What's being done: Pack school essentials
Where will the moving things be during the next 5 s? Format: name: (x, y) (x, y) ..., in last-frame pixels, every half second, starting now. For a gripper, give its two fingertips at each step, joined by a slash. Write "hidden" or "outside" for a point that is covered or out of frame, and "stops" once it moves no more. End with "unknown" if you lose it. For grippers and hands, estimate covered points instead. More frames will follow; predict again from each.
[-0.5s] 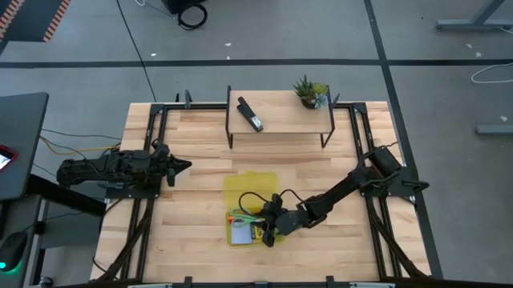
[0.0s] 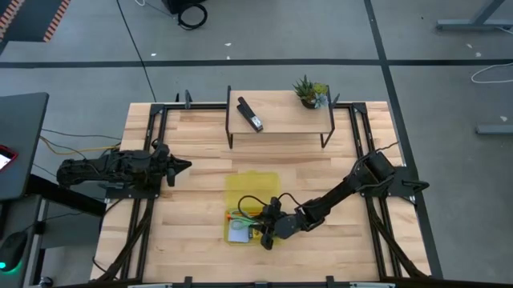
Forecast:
robot's right gripper: (251, 226)/(253, 220) (251, 227)/(253, 220) (251, 227)/(253, 219) (253, 227)/(253, 218) (252, 210)/(252, 200) (274, 185)/(274, 174) (308, 159)/(308, 149) (325, 156)/(324, 154) (327, 159)/(327, 159) (327, 163)/(327, 163) (320, 162)/(320, 162)

